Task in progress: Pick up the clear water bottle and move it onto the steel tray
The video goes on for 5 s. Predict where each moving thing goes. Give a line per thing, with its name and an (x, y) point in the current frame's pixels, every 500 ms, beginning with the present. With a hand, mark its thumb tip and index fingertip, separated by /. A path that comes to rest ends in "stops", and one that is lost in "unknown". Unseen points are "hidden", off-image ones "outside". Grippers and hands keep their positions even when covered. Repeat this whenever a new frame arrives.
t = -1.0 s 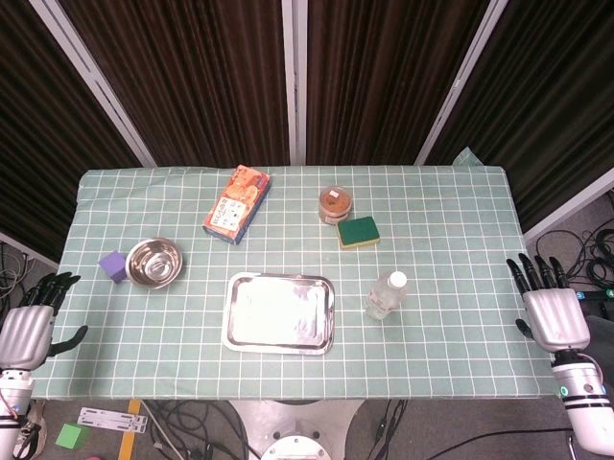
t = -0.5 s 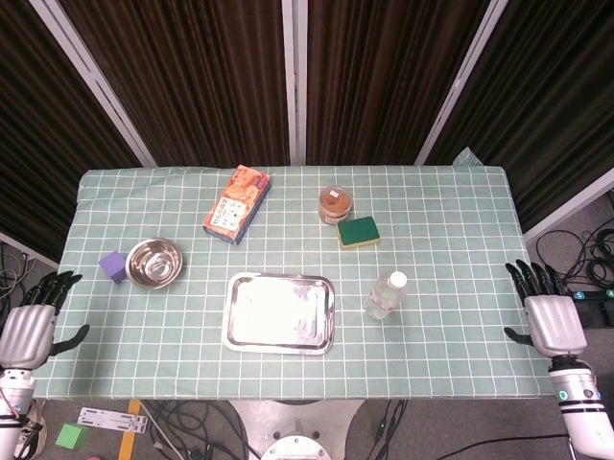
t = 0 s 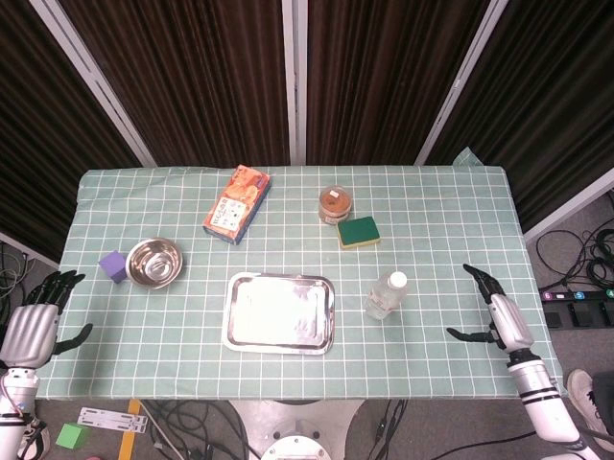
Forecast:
clear water bottle: (386, 295) (386, 295) (381, 293) (385, 283) (394, 271) (398, 262) (405, 259) (374, 262) (352, 277) (324, 283) (295, 293)
left robot hand: (90, 325)/(83, 276) (86, 322)/(80, 274) (83, 321)/(77, 272) (85, 322)/(78, 273) (87, 322)/(81, 273) (90, 322)/(84, 273) (92, 320)/(86, 272) (94, 324)/(89, 275) (92, 328)/(86, 279) (84, 329)/(78, 280) (77, 330)/(70, 281)
right robot hand: (448, 330)/(464, 265) (387, 317)/(393, 257) (363, 308)/(362, 266) (364, 299)/(365, 274) (369, 286)/(373, 264) (372, 277)/(376, 255) (380, 273)/(384, 254) (349, 277)/(352, 257) (329, 293)/(331, 273) (304, 300)/(304, 281) (276, 312)/(277, 288)

